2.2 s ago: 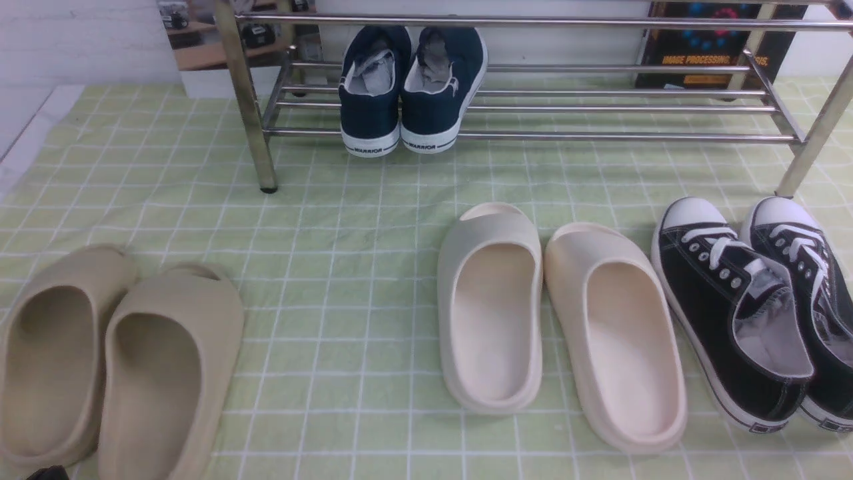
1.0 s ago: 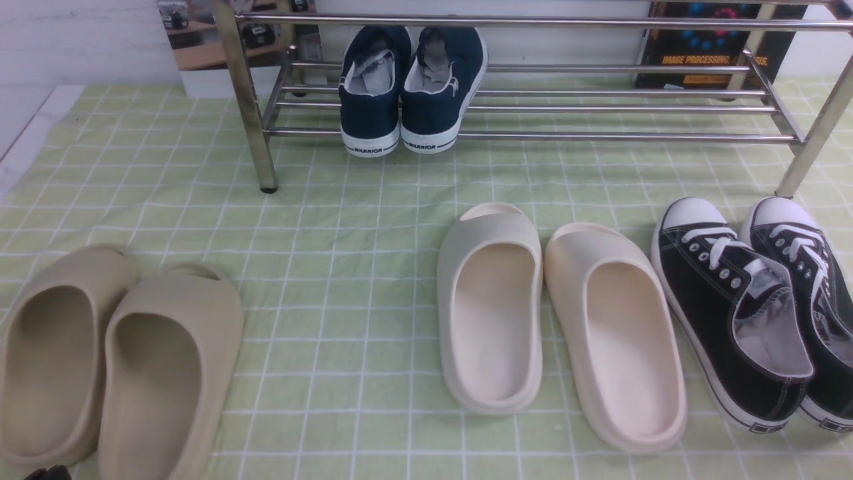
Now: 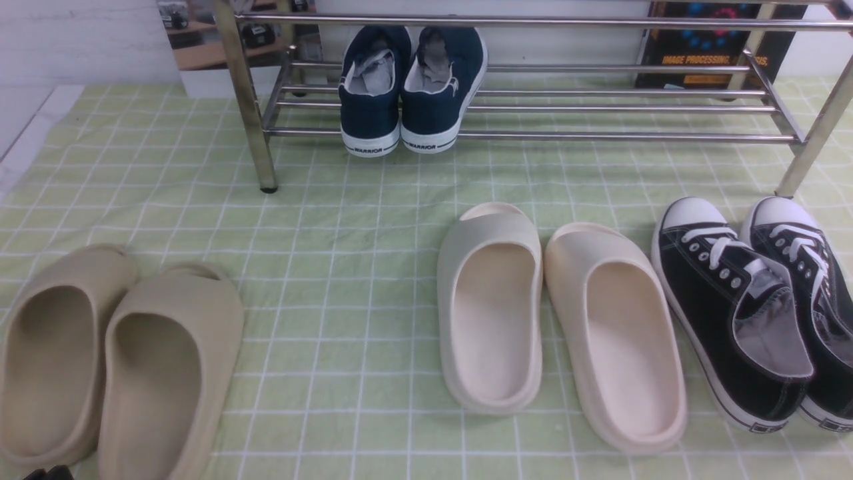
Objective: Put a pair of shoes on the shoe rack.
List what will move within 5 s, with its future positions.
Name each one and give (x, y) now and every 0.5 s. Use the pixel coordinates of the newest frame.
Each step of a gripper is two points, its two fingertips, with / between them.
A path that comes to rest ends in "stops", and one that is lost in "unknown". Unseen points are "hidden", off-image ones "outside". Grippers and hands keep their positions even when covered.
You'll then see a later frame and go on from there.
black canvas sneaker: (732, 313) (732, 313) (730, 292) (724, 237) (712, 184) (675, 138) (637, 92) (627, 93) (625, 96) (620, 94) (617, 94)
robot's right gripper: outside (852, 334)/(852, 333) (730, 363)/(775, 344) (753, 355)/(754, 354) (708, 220)/(710, 219) (654, 147)/(655, 147) (638, 126)/(639, 126) (627, 109)/(644, 100) (693, 108)/(722, 95) (670, 163)/(671, 163) (660, 147)/(661, 146)

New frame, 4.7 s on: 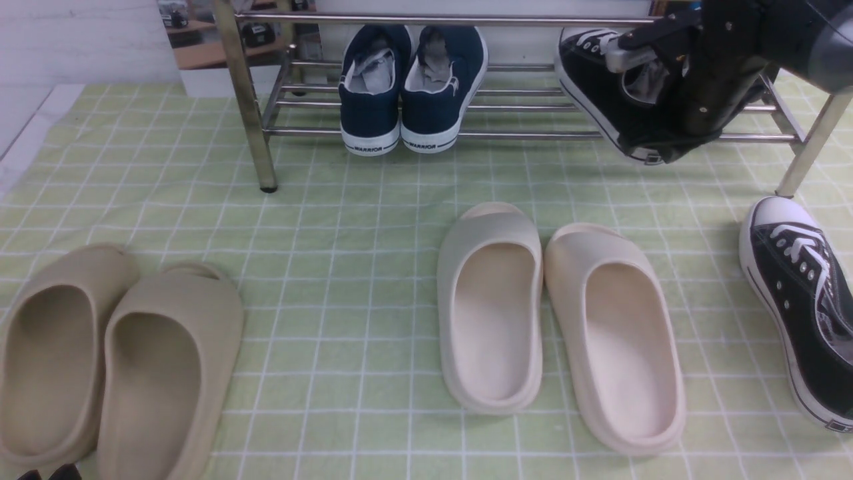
black canvas sneaker: (809, 312) (809, 312) (809, 312) (809, 312) (806, 293) (777, 159) (729, 116) (702, 105) (704, 99) (705, 92) (693, 99)
robot's right gripper: (659, 159)/(659, 159) (693, 127)/(704, 123) (795, 253)/(849, 236) (789, 346)/(835, 336) (825, 331)/(826, 330) (786, 187)/(788, 187) (719, 139)/(720, 138) (679, 123)/(681, 123) (692, 125)/(693, 124) (692, 105)/(693, 104) (673, 115)/(674, 114)

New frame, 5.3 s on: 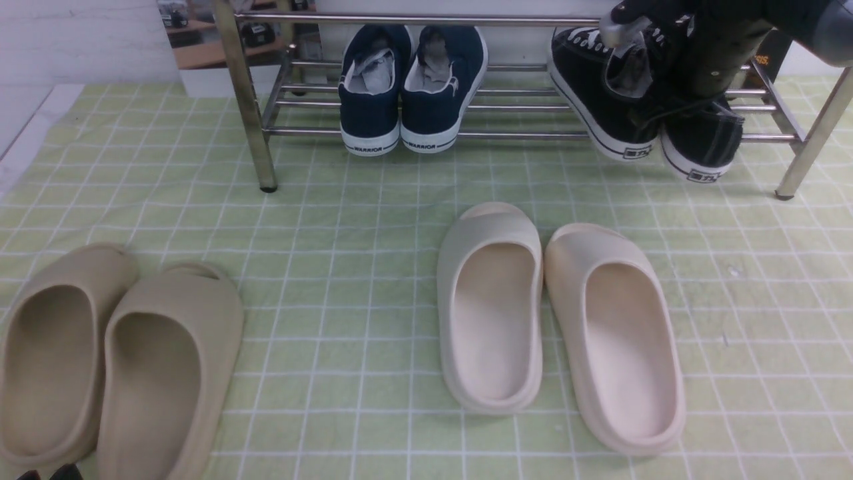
robot's right gripper: (662, 118)/(663, 117) (680, 99)/(690, 94) (743, 97)/(779, 81) (725, 161)/(726, 161) (721, 133)/(721, 132) (808, 17)/(810, 17) outside outside outside outside outside

